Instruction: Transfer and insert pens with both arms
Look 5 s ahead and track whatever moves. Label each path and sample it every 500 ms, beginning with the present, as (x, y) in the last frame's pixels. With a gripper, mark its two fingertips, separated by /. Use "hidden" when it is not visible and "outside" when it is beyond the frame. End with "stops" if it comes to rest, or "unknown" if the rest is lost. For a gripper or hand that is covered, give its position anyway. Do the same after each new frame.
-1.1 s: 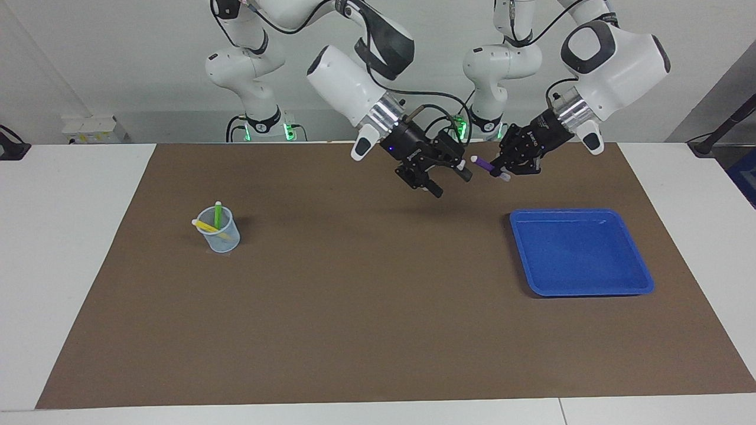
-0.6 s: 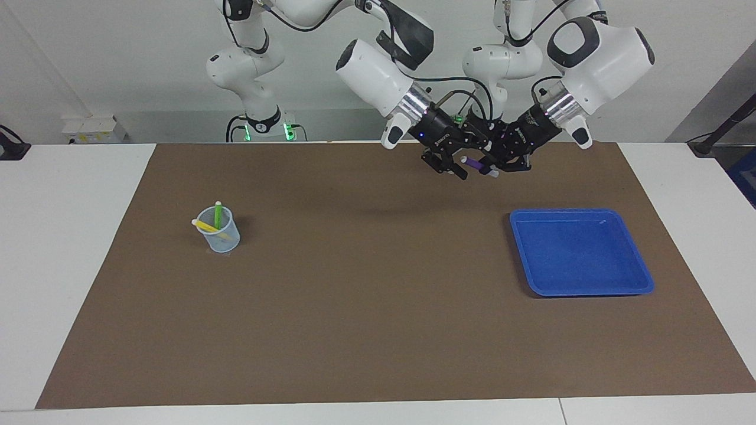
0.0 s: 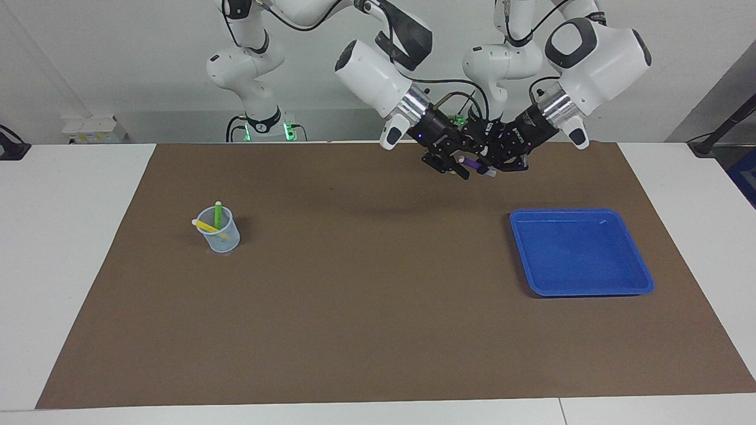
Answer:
purple pen: (477, 166) (477, 164) (477, 164) (477, 164) (471, 172) (414, 184) (323, 192) (250, 201) (218, 211) (220, 223) (221, 236)
robot's left gripper: (480, 172)/(478, 167) (481, 171)/(478, 166) (481, 171)/(478, 166) (481, 171)/(478, 166) (488, 176)/(477, 156) (494, 173)/(496, 152) (528, 171)/(548, 161) (553, 166)/(581, 158) (556, 168)/(585, 160) (568, 153)/(599, 145) (572, 151)/(606, 143)
robot's right gripper: (469, 176)/(492, 163) (460, 169)/(480, 158) (463, 168)/(477, 161) (467, 167)/(473, 164) (463, 171)/(469, 167) (416, 197)/(422, 193) (320, 195)/(327, 191) (213, 200)/(220, 196) (217, 208)/(224, 205) (216, 213)/(224, 209) (198, 202)/(231, 186)

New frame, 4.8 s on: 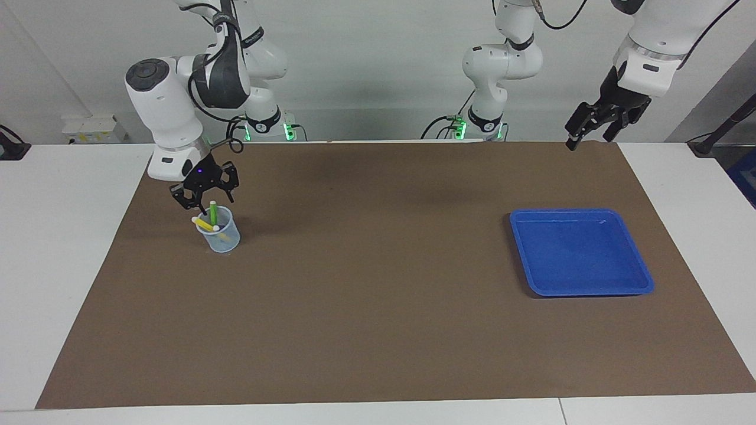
robot's left gripper: (573, 147)/(607, 139) (570, 155)/(604, 146) (563, 170)/(597, 162) (566, 168)/(601, 161) stops
robot's right gripper: (207, 213)/(230, 202) (189, 170)/(226, 152) (188, 166)/(229, 149) (187, 180)/(227, 164) (185, 186)/(226, 173) (184, 184)/(226, 171) (184, 184)/(226, 171) (184, 184)/(225, 172) (182, 183)/(224, 171) (178, 174)/(222, 166) (175, 172)/(219, 163)

